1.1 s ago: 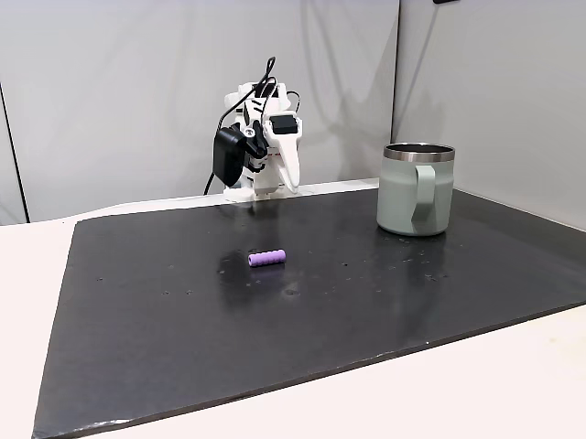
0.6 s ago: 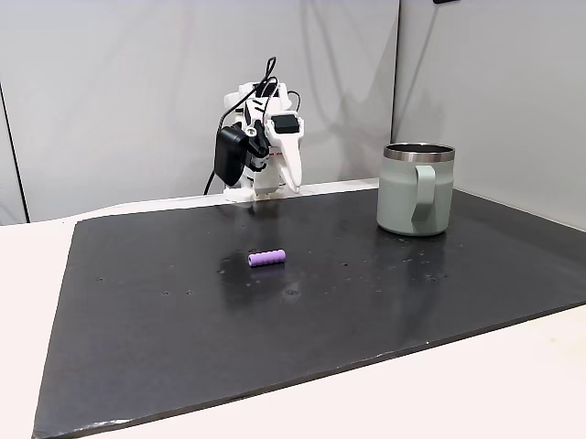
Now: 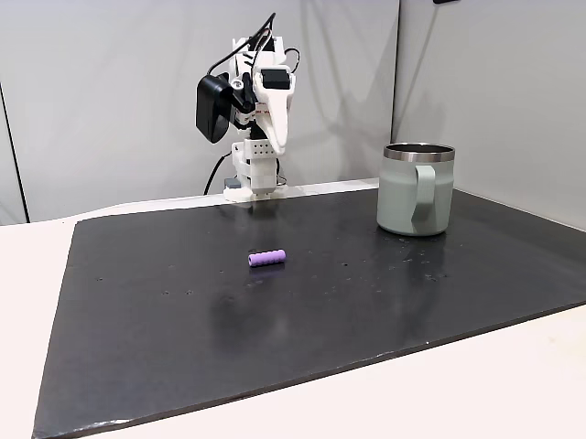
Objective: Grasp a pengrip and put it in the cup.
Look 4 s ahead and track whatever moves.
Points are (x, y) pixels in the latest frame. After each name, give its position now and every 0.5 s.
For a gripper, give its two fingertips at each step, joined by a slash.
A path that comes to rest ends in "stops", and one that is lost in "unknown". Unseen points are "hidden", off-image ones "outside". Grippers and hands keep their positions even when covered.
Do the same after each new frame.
purple pen grip: (266, 258) (266, 258) (266, 258) (267, 250) (268, 229) (282, 194) (348, 121) (401, 110) hidden
white robot gripper: (282, 148)/(280, 154) (277, 169)/(274, 173) (268, 217)/(264, 215) (269, 240)/(263, 233) (268, 228)/(265, 221) (281, 200)/(278, 194) (350, 123)/(341, 121) (410, 113)/(396, 115) (429, 122)/(405, 128)

